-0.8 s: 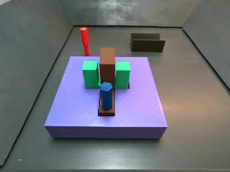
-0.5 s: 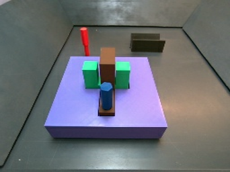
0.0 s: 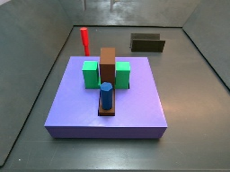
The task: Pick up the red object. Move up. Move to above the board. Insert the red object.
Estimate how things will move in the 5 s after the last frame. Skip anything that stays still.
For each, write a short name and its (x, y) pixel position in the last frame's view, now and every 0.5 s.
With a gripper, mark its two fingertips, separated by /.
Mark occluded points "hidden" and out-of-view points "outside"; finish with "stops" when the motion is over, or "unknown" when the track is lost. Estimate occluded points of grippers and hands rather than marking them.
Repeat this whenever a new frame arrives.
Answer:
red peg: (85, 41) (85, 41) (85, 41) (85, 41) (84, 40) (82, 40) (81, 40) (80, 35) (80, 21) hidden hidden
gripper: (110, 10)/(85, 10) (101, 23)/(76, 23) (94, 29)/(69, 29) (93, 39)/(69, 39) (86, 40)/(76, 40) (88, 39)/(77, 39) (85, 39)/(75, 39) (86, 36)/(76, 36) (84, 7)/(72, 8) outside outside

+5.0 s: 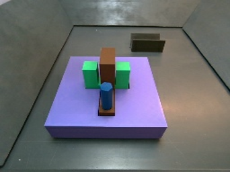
red peg: hidden hidden (104, 0) (106, 10) (108, 19) (111, 29) (111, 32) (110, 35) (110, 39) (109, 42) (109, 48)
gripper: outside outside outside outside (117, 21)/(100, 19) (119, 30)/(103, 29) (119, 31)/(103, 31) (118, 35)/(103, 35) (118, 39)/(103, 39) (116, 41)/(101, 41) (115, 48)/(101, 47)

